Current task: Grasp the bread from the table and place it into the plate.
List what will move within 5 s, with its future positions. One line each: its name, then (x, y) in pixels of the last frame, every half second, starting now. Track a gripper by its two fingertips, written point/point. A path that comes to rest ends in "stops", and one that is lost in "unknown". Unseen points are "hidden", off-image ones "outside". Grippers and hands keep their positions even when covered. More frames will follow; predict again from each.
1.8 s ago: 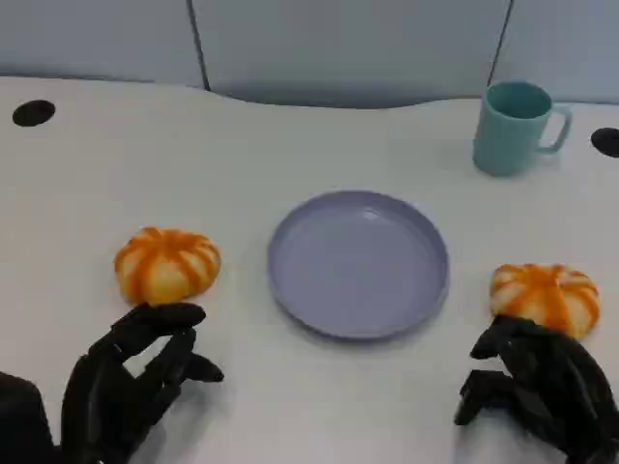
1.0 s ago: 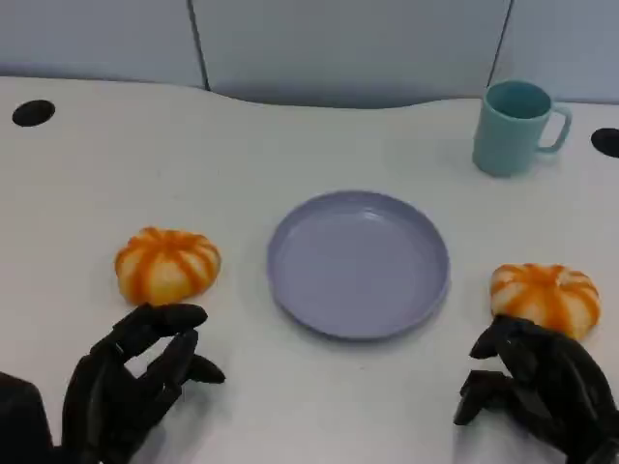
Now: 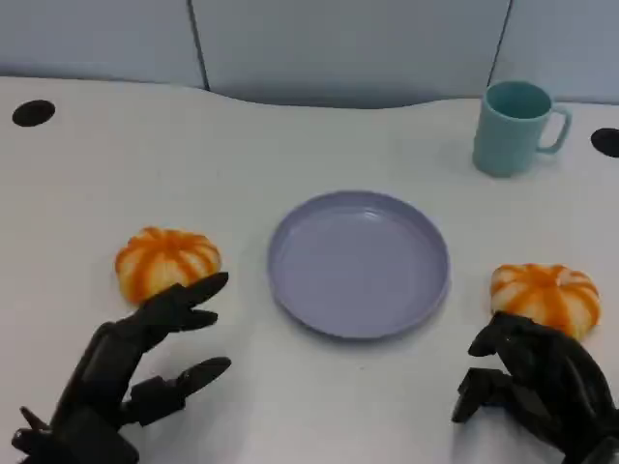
orange striped bread bun: (167, 266) (167, 266) (167, 266) (167, 266) (167, 266) (167, 266) (168, 268) (168, 270) (171, 275) (176, 261) (191, 204)
left gripper: (229, 362)/(227, 276) (203, 337)/(214, 236) (181, 318)/(206, 209) (166, 293)/(177, 193) (169, 296)/(192, 218) (177, 301)/(200, 238) (181, 303)/(202, 247) (184, 304)/(203, 254) (187, 307)/(201, 262) (194, 296)/(201, 252) (210, 245)/(216, 197)
right gripper: (456, 420)/(471, 353) (455, 419)/(470, 352) (454, 419)/(469, 352) (455, 420)/(470, 353) (458, 429)/(473, 362) (461, 440)/(476, 371) (465, 447)/(479, 377) (469, 454)/(482, 382) (469, 451)/(482, 379) (466, 447)/(479, 376) (461, 442)/(476, 371)

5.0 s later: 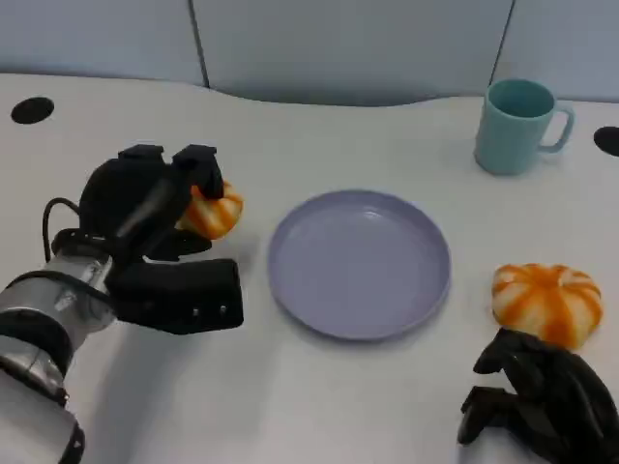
orange striped bread bun: (191, 204) (243, 189) (294, 200) (339, 213) (354, 236) (359, 258) (361, 279) stops
left gripper: (210, 245)/(216, 197) (256, 227)/(268, 180) (301, 238)/(321, 191) (340, 250)/(366, 206) (351, 268)/(380, 233) (352, 280)/(396, 238) (338, 295)/(396, 227) (321, 276)/(360, 209) (304, 250)/(317, 190) (284, 240)/(274, 186) (253, 297)/(234, 241)
right gripper: (461, 442)/(476, 371) (458, 443)/(472, 372) (447, 443)/(462, 373) (438, 444)/(453, 374) (431, 444)/(446, 375) (430, 445)/(446, 375) (435, 442)/(451, 372) (439, 438)/(454, 369) (442, 435)/(458, 367) (445, 433)/(461, 364) (445, 431)/(462, 363)

